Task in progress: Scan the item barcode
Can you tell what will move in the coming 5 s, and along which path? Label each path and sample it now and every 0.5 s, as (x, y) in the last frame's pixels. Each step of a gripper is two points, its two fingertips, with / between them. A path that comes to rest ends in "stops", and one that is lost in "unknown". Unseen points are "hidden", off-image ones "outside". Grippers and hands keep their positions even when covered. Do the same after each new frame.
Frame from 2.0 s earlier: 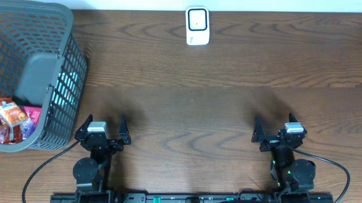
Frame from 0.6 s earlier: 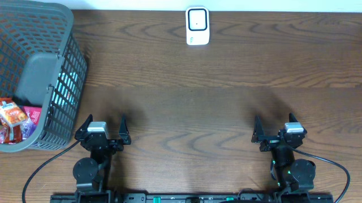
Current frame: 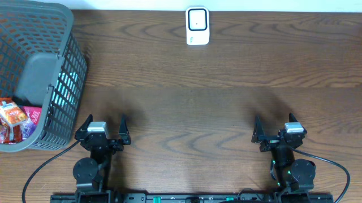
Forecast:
small orange packet: (12, 113) (12, 113) (12, 113) (12, 113) hidden (12, 113) (13, 113) (14, 113) (16, 112) hidden (144, 22)
left gripper: (91, 114)/(123, 116) (118, 112)/(145, 121) (96, 111)/(134, 135) (38, 50)/(79, 53) (21, 37)/(34, 48) (12, 69)/(24, 72) (17, 95)/(29, 89) (15, 99)/(27, 94) (12, 103)/(25, 99) (20, 68)/(25, 72) (121, 24)/(121, 39)

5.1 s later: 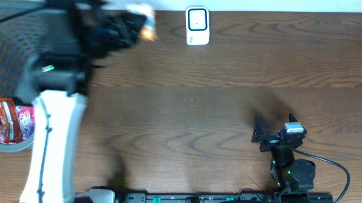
small orange packet: (144, 22) (166, 44) (188, 66) (206, 84) stops
purple and pink pouch: (23, 122) (23, 122) (23, 122) (23, 122) (23, 122) (23, 122) (16, 100) (6, 63) (36, 21) (113, 37) (182, 65)
red-brown candy bar: (10, 121) (10, 121) (10, 121) (10, 121) hidden hidden hidden (22, 95) (28, 95) stops
left gripper: (141, 16)/(140, 33) (128, 15)/(128, 33) (115, 15)/(116, 34) (74, 24)/(79, 41) (22, 81)/(36, 81) (28, 109)/(40, 105) (19, 92)/(29, 93) (6, 58)/(14, 64) (29, 16)/(33, 27) (113, 32)/(113, 47) (192, 59)/(189, 77)

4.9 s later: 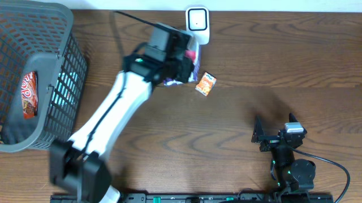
purple and pink pouch: (182, 61) (183, 82) stops
teal packet: (64, 89) (64, 89) hidden (64, 89) (50, 74) (35, 59) (20, 44) (102, 18) (191, 45) (224, 76) (227, 83)
left gripper: (190, 56)/(187, 74) (200, 69)/(196, 89) (102, 18)/(103, 41) (23, 52)/(35, 62) (23, 50)/(35, 61) (23, 48)/(34, 59) (24, 46)/(34, 58) (102, 15)/(101, 31) (192, 46)/(189, 61) (221, 64)/(218, 79) (202, 33)/(199, 50)

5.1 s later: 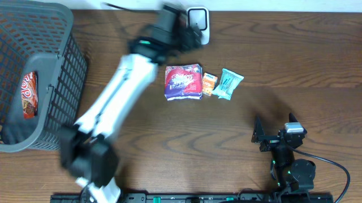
red-brown candy bar: (29, 95) (29, 95) (29, 95) (29, 95) (29, 95) (30, 95) (30, 91) (9, 69) (72, 24) (167, 40) (203, 68)
left gripper: (199, 29)/(197, 46) (97, 35)/(103, 49) (29, 46)/(41, 56) (28, 68)/(43, 70) (27, 88)/(45, 83) (25, 95)/(41, 91) (26, 92)/(36, 90) (7, 70)/(17, 67) (70, 19)/(73, 31) (167, 39)/(169, 50) (206, 58)/(205, 68)

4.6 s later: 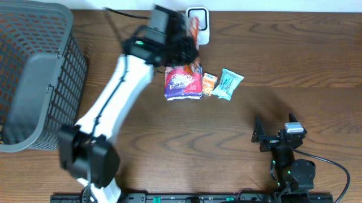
red-brown candy bar: (193, 45) (207, 76) (212, 88) stops
left gripper: (193, 45)/(195, 56) (210, 62)/(209, 72) (192, 62)/(193, 75) (156, 54)/(161, 70) (146, 56)/(151, 73) stops
right gripper: (257, 116)/(291, 113) (257, 116)/(291, 113) (257, 116)/(291, 113) (257, 116)/(291, 113) (254, 116)/(287, 113) (248, 122)/(268, 113) (252, 111)/(268, 99) (251, 82)/(275, 74) (242, 74)/(254, 62) (234, 72)/(239, 58) (227, 80)/(233, 69)

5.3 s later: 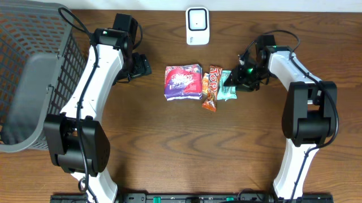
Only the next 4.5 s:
teal packet: (228, 85) (234, 78) (238, 63) (231, 56) (216, 58) (200, 62) (196, 65) (196, 58) (197, 38) (197, 18)
red-brown candy bar: (212, 89) (213, 93) (216, 96) stops
right gripper: (225, 85)/(228, 78) (233, 79)/(236, 73) (237, 66)/(238, 62) (230, 60)/(231, 56) (218, 60)/(219, 57) (201, 63)/(202, 60) (198, 66)/(198, 63) (198, 59)/(199, 56) (198, 40)/(199, 37) (197, 21)/(199, 17)

